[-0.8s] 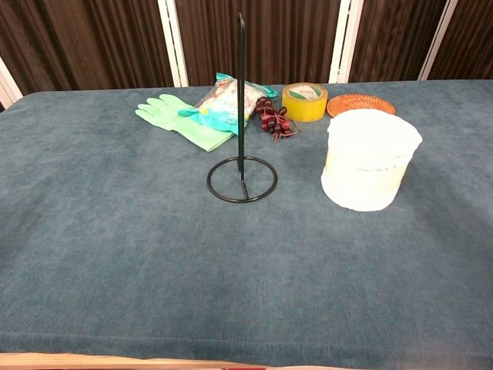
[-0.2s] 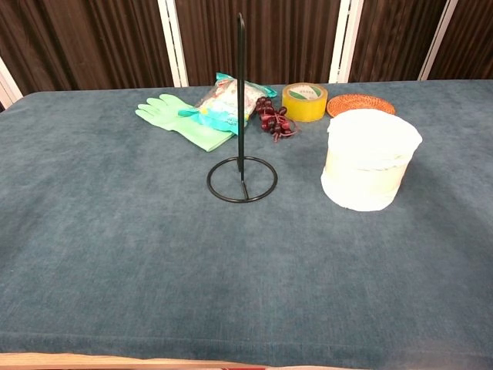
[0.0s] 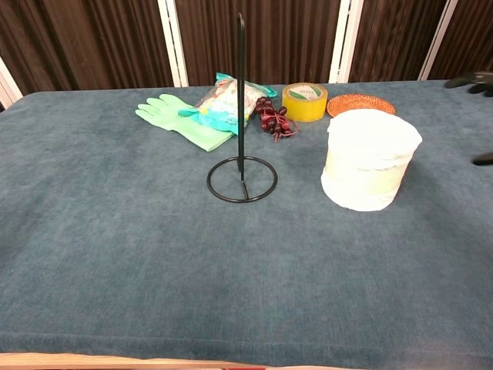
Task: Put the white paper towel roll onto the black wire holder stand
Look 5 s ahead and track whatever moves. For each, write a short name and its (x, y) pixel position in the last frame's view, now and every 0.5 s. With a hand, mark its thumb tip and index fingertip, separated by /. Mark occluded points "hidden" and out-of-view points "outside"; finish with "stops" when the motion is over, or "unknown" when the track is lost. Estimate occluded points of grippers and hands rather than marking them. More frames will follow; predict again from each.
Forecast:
white paper towel roll: (369, 158) (369, 158) (368, 158) (363, 140) (348, 51) (284, 7) (253, 1) (248, 5) (255, 26) (237, 124) (236, 146)
five-fingered robot hand: (474, 161)/(445, 86) (417, 157)/(395, 98) (386, 163)/(371, 108) (376, 143)/(363, 93) (369, 43)/(359, 22) outside outside outside (260, 9)/(257, 0) outside outside

